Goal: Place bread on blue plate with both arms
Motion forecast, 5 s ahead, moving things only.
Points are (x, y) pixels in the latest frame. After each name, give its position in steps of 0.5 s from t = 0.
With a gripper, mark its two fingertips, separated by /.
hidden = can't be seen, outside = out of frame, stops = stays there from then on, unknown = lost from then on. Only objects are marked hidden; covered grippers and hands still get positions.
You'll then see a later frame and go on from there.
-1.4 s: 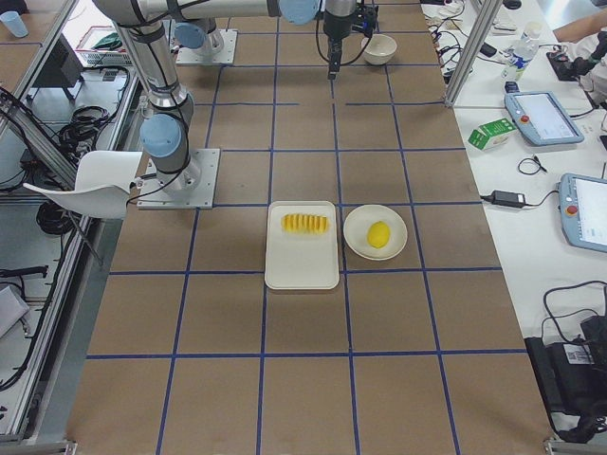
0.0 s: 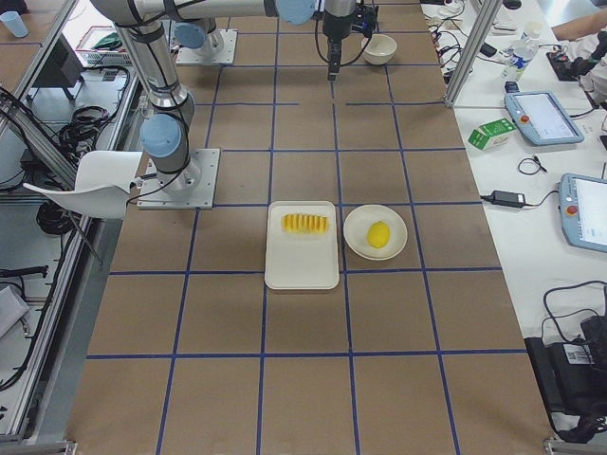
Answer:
robot's right gripper: (331, 59)/(331, 80) (332, 83)/(329, 104) (325, 137)/(322, 161) (314, 172)/(310, 195) (308, 195)/(305, 217) (307, 206)/(306, 229) (305, 213)/(306, 233) (303, 223)/(303, 230) (303, 223)/(303, 228) stops

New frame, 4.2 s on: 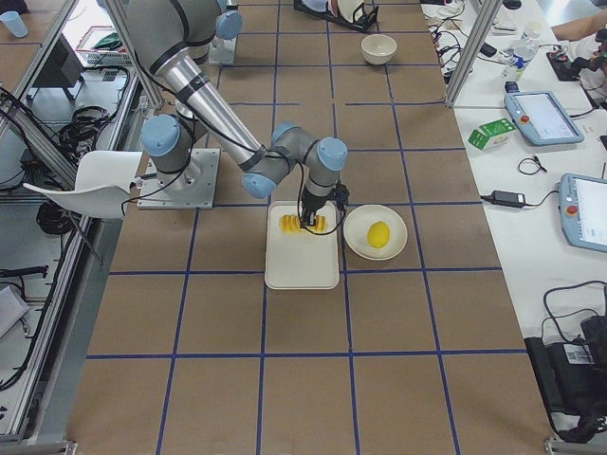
ridged yellow bread: (303, 224) (303, 222) (303, 221) (303, 220) (307, 219) (312, 211) (317, 195) (322, 175) (324, 144) (328, 127) (331, 111)
blue plate: (317, 1) hidden hidden hidden hidden hidden hidden (334, 78) (329, 102) stops
robot's left gripper: outside outside outside outside outside outside (342, 23)/(342, 23) (336, 66)/(336, 66) (335, 80)/(335, 80) (345, 49)/(343, 58) (330, 4)/(328, 16)
robot's right gripper: (303, 223)/(303, 227) (303, 222)/(303, 225) (304, 222)/(304, 225) (304, 220)/(304, 223) (306, 219)/(306, 222) (311, 218)/(311, 221) (315, 209)/(316, 212) (321, 175)/(322, 178) (323, 146)/(324, 149) (329, 118)/(330, 121) (330, 103)/(331, 105)

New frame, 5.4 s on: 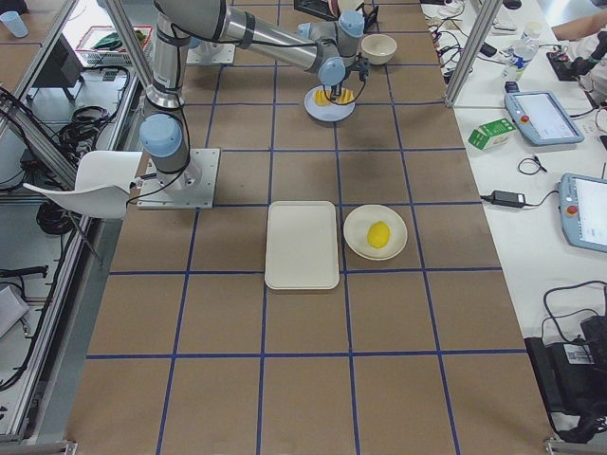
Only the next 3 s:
robot's left gripper: outside/(318, 2) outside stops
robot's right gripper: (333, 96)/(332, 99) (330, 99)/(330, 101) (328, 99)/(327, 112) (341, 85)/(339, 102) (340, 76)/(339, 92) (329, 62)/(328, 79) (331, 70)/(328, 88)

